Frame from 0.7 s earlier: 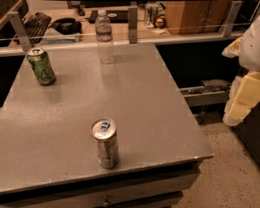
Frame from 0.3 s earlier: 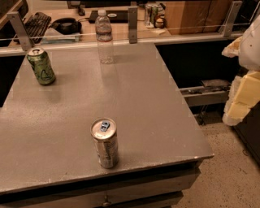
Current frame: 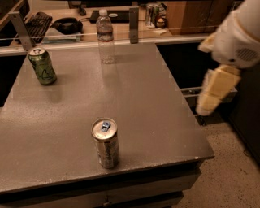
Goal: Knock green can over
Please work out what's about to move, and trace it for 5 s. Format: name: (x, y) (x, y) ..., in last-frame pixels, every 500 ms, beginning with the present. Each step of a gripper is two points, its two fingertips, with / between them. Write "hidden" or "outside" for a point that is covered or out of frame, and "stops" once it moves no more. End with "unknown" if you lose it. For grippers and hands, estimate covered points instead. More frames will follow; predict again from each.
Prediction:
green can: (41, 67) (41, 67) (41, 67) (41, 67) (41, 67) (41, 67) (41, 67) (41, 67) (40, 67) (40, 67) (45, 61)
robot gripper: (203, 111)/(200, 48) (147, 93)/(147, 37) (118, 85)/(121, 32) (102, 82)/(108, 30) (86, 79)/(95, 27) (60, 76)/(71, 28) (33, 74)/(48, 29) (30, 80)/(44, 40) (30, 79)/(41, 51) (31, 76)/(39, 58) (38, 70)/(45, 51)

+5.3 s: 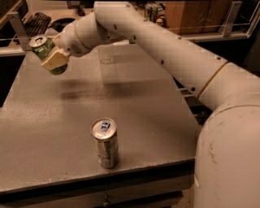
green can: (48, 55) (71, 59) (91, 74) (100, 85) (100, 89) (96, 90) (93, 95) (93, 99) (92, 103) (91, 99) (91, 96)
robot gripper: (43, 65)/(49, 45) (69, 71)/(70, 48) (92, 87)/(91, 63) (102, 96)/(100, 73) (102, 101)/(100, 78) (99, 102)/(96, 78) (97, 108)/(93, 77) (100, 109)/(94, 72) (102, 109)/(95, 66) (118, 102)/(112, 57) (136, 95)/(138, 46)

